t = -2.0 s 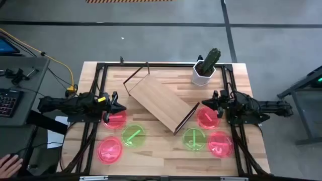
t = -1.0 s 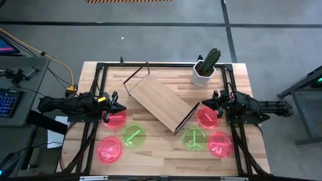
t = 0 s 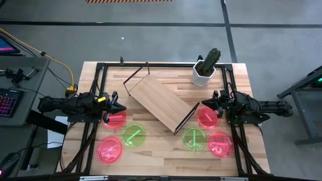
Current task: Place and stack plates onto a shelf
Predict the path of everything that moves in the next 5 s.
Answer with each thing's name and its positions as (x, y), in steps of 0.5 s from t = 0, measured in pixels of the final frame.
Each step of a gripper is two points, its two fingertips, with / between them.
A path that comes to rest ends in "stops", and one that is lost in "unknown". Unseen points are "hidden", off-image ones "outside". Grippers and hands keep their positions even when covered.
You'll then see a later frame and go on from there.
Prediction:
green translucent plate: (134, 135) (134, 135) (134, 135) (134, 135) (134, 135) (134, 135) (134, 135) (134, 135) (134, 135) (135, 133) (140, 127)
robot's left gripper: (126, 109)/(126, 109) (126, 109)/(126, 109) (126, 109)/(126, 109) (126, 109)/(126, 109) (126, 109)/(126, 109) (125, 100)/(125, 100) (136, 105)/(136, 105) (133, 115)/(133, 119) (137, 119)/(136, 125) (138, 121)/(136, 126) (138, 121)/(138, 122)
robot's right gripper: (202, 102)/(202, 102) (202, 102)/(202, 102) (202, 102)/(202, 102) (204, 92)/(204, 92) (208, 86)/(208, 85) stops

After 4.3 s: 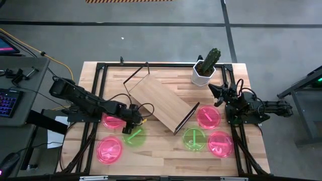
green translucent plate: (134, 135) (138, 129) (142, 124) (147, 114) (151, 94) (151, 89) (151, 90) (152, 94) (152, 95) stops
robot's left gripper: (138, 120)/(136, 125) (138, 121)/(137, 124) (138, 118)/(138, 118) (145, 104)/(145, 104) (143, 81)/(143, 81) (145, 81)/(145, 81) (144, 83)/(144, 83) (143, 87)/(143, 87) (144, 87)/(144, 87) (143, 85)/(143, 86) (149, 85)/(151, 88)

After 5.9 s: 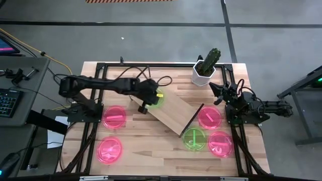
robot's left gripper: (156, 102)/(156, 102) (163, 110)/(163, 110) (164, 109)/(164, 109) (164, 106)/(164, 106) (163, 102)/(163, 102) (157, 110)/(157, 110) (148, 104)/(148, 104) (146, 101)/(146, 101) stops
robot's right gripper: (210, 83)/(210, 83) (209, 84)/(209, 84) (208, 84)/(208, 84) (208, 84)/(208, 84) (208, 84)/(208, 84) (209, 86)/(209, 86) (205, 96)/(205, 96) (205, 119)/(205, 119) (209, 136)/(209, 136) (207, 136)/(207, 136) (207, 135)/(211, 133)

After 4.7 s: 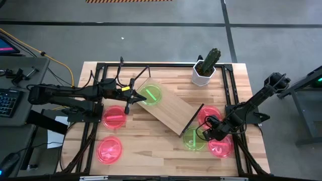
green translucent plate: (194, 139) (194, 139) (194, 139) (196, 139) (195, 142) (194, 143) (194, 144) (194, 144) (195, 152) (192, 161) (184, 161)
robot's right gripper: (206, 136)/(209, 135) (206, 136)/(210, 133) (203, 137)/(207, 134) (206, 136)/(206, 135) (205, 138)/(205, 138) (202, 134)/(204, 133) (200, 136)/(202, 133) (199, 135)/(199, 135) (201, 142)/(201, 142) (197, 146)/(197, 146) (190, 147)/(190, 147)

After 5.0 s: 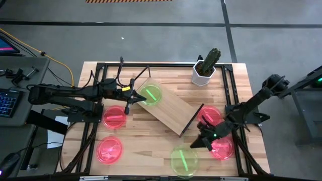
green translucent plate: (184, 161) (175, 144) (167, 109) (158, 89) (154, 89) (151, 92) (149, 93) stops
robot's left gripper: (147, 99)/(147, 99) (146, 99)/(146, 99) (128, 96)/(128, 96) (124, 95)/(124, 95) (125, 95)/(125, 95) (126, 95)/(126, 95) (126, 95)/(126, 95) (126, 95)/(126, 95) (126, 95)/(126, 95) (131, 97)/(131, 97) (132, 97)/(132, 97)
robot's right gripper: (190, 147)/(190, 147) (181, 132)/(181, 132) (175, 97)/(175, 97) (166, 76)/(166, 76) (161, 80)/(161, 80) (159, 82)/(159, 82) (157, 84)/(157, 84) (155, 86)/(157, 85) (157, 86)/(160, 83) (175, 89)/(179, 84) (185, 93)/(189, 88)

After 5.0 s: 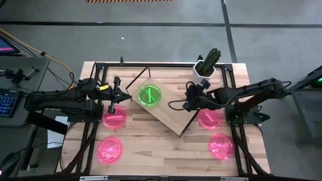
pink translucent plate: (114, 117) (114, 117) (114, 117) (114, 117) (114, 117) (114, 117) (114, 117) (114, 117) (113, 115) (120, 116) (134, 123)
robot's left gripper: (132, 97)/(132, 97) (132, 96)/(132, 96) (133, 93)/(133, 93) (137, 99)/(136, 103) (123, 116)/(125, 121) (122, 120)/(124, 124) (122, 121)/(124, 125) (121, 119)/(123, 123) (120, 119)/(121, 121) (122, 122)/(123, 122) (128, 133)/(128, 133)
robot's right gripper: (185, 93)/(189, 88) (187, 93)/(189, 89) (180, 95)/(182, 89) stops

